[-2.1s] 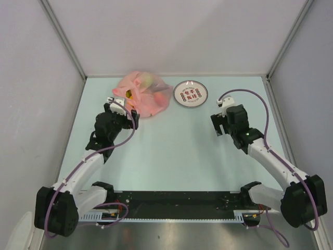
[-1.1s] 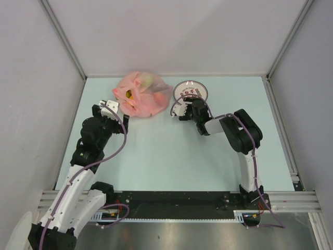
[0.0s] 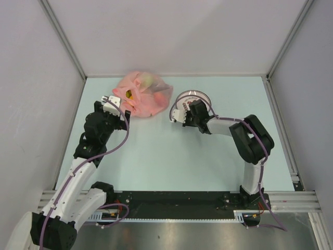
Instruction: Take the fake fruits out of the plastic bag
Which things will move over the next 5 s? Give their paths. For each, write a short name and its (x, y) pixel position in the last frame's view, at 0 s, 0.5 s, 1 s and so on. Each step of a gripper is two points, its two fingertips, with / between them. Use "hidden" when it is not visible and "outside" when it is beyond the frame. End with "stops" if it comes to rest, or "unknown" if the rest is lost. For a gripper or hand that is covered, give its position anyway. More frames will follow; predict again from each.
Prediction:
pink plastic bag: (144, 94) (144, 94) (144, 94) (144, 94) (144, 94) (144, 94) (144, 94) (145, 95) (149, 96) (153, 98) (153, 101)
white plate with red characters: (193, 103) (187, 125) (179, 150) (174, 167) stops
green apple: (146, 80) (146, 80) (146, 80) (146, 80) (146, 80) (146, 80) (146, 80) (147, 80) (147, 80) hidden (148, 95)
yellow mango: (130, 95) (130, 95) (130, 95) (130, 95) (130, 95) (130, 95) hidden hidden (138, 100) (149, 99) (145, 107)
robot's left gripper: (110, 108)/(129, 114) (110, 109)/(129, 115) (115, 113)/(133, 118) (116, 116)/(134, 122) (112, 116)/(131, 121) (113, 81)/(128, 94) (135, 98)/(137, 113) (133, 95)/(135, 106) (142, 88)/(142, 88) (164, 66)/(164, 66) (148, 82)/(148, 82)
robot's right gripper: (190, 118)/(190, 118) (188, 144)/(188, 144) (187, 167)/(187, 167) (186, 184)/(185, 183) (197, 180)/(190, 162) (185, 131)/(197, 118) (191, 113)/(206, 108) (192, 112)/(206, 108) (192, 112)/(206, 109) (197, 101)/(212, 99) (169, 98)/(178, 93)

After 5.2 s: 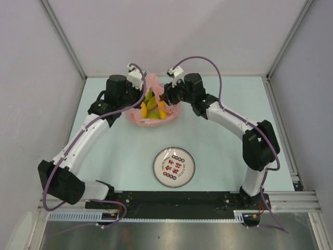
pink plastic bag: (153, 103) (153, 104) (152, 105) (153, 104) (154, 103) (155, 102) (156, 101) (155, 101) (156, 101) (167, 90) (182, 76)
yellow mango: (144, 110) (144, 111) (144, 111) (145, 110) (147, 110) hidden hidden hidden hidden hidden (171, 103)
robot's left gripper: (144, 97)/(144, 97) (139, 103)/(139, 103) (139, 102)/(139, 102) (139, 101)/(139, 101) (139, 103)/(139, 103) (142, 102)/(142, 102) (145, 92)/(145, 92) (145, 96)/(145, 96) (145, 97)/(145, 97) (150, 90)/(150, 90) (167, 42)/(167, 42)
robot's right gripper: (161, 97)/(166, 93) (155, 111)/(157, 108) (153, 107)/(159, 100) (166, 104)/(176, 96) (168, 93)/(173, 91) (177, 79)/(178, 79) (166, 88)/(173, 83) (163, 104)/(171, 95) (170, 95)/(170, 95) (189, 66)/(189, 66) (219, 36)/(219, 36)

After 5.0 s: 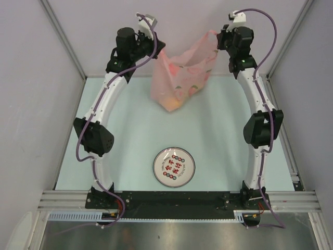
pink plastic bag: (182, 74) (186, 88) (188, 97) (188, 96) (185, 98) stops
white plate with red characters: (174, 167) (174, 167) (174, 167) (174, 167) (174, 167) (174, 167) (174, 167) (174, 167) (174, 167) (185, 163) (189, 161)
robot's left gripper: (165, 44)/(165, 44) (168, 86)/(168, 86) (163, 101)/(163, 101) (163, 101)/(163, 101) (164, 101)/(164, 101) (164, 105)/(164, 105) (165, 108)/(165, 108) (165, 109)/(165, 109) (164, 109)/(164, 109) (164, 109)/(164, 109) (164, 113)/(164, 113)
robot's right gripper: (218, 35)/(218, 35) (225, 87)/(225, 87) (219, 110)/(226, 109) (189, 97)/(190, 97) (182, 113)/(182, 113) (200, 98)/(202, 98) (186, 120)/(191, 114) (183, 151)/(189, 144) (182, 154)/(185, 151) (193, 151)/(194, 150) (188, 122)/(193, 116)

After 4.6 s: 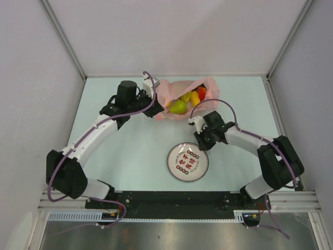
green pear: (178, 107) (178, 107) (177, 107) (177, 107) (178, 107) (180, 101) (184, 115) (181, 139) (180, 155) (182, 161) (184, 164)
robot's right gripper: (200, 149)/(201, 148) (181, 107)/(186, 103) (178, 112)/(191, 104) (172, 108)/(186, 103) (177, 106)/(185, 104) (178, 95)/(186, 90) (188, 115)/(191, 105) (185, 146)/(182, 136) (182, 156)/(182, 150) (180, 159)/(180, 153) (179, 160)/(179, 151)

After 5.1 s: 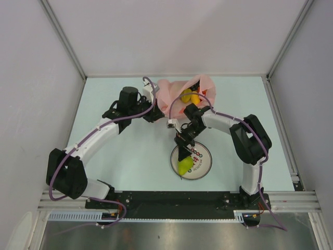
green apple: hidden hidden hidden (175, 94) (175, 94) (176, 94) (177, 94) (182, 107) (189, 128) (190, 143) (182, 147)
yellow-green starfruit: (186, 95) (186, 95) (185, 96) (186, 97) (185, 98) (185, 101) stops
dark grape bunch: (195, 86) hidden hidden hidden hidden hidden hidden (187, 87) stops
robot's left gripper: (164, 115)/(164, 115) (164, 115)/(164, 115) (162, 113)/(162, 113) (165, 99)/(165, 99) (166, 102)/(166, 102) (166, 106)/(166, 106) (167, 106)/(167, 106) (166, 102)/(166, 102) (166, 102)/(166, 102) (167, 104)/(167, 104) (166, 107)/(166, 107)
robot's right gripper: (179, 160)/(179, 151) (176, 151)/(178, 140) (182, 102)/(189, 97) (175, 92)/(188, 88) (171, 91)/(186, 88) (171, 93)/(184, 90) (172, 96)/(183, 93) (175, 108)/(183, 101) (193, 143)/(197, 132) (189, 148)/(194, 139) (181, 154)/(187, 145)

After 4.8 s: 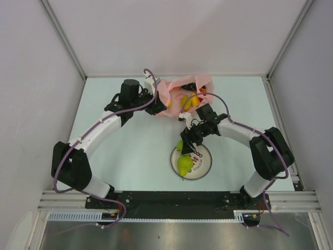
pink plastic bag: (185, 96) (185, 96) (185, 96) (184, 96) (184, 97) (182, 98) (179, 100) (177, 100) (175, 98) (176, 96) (177, 95)
yellow mango: (168, 102) (168, 102) (168, 102) (168, 102) (167, 102) (167, 102) (166, 103) (165, 103) (169, 106) (188, 123) (206, 139)
orange-yellow oblong fruit: (195, 99) (195, 99) (195, 99) (195, 100) (194, 102) (194, 103) hidden hidden hidden hidden (190, 104)
robot's left gripper: (166, 108)/(166, 108) (166, 108)/(166, 108) (166, 108)/(166, 108) (164, 108)/(164, 108) (161, 105)/(161, 105) (158, 106)/(158, 106) (156, 111)/(156, 111) (153, 108)/(153, 108) (154, 108)/(154, 108) (155, 109)/(155, 109) (156, 110)/(156, 110)
robot's right gripper: (182, 153)/(187, 144) (180, 155)/(186, 146) (179, 154)/(185, 145) (178, 119)/(186, 112) (172, 98)/(181, 95) (164, 103)/(176, 96) (158, 105)/(168, 95) (160, 105)/(167, 98) (167, 110)/(173, 102) (191, 125)/(196, 116) (212, 149)/(218, 140)

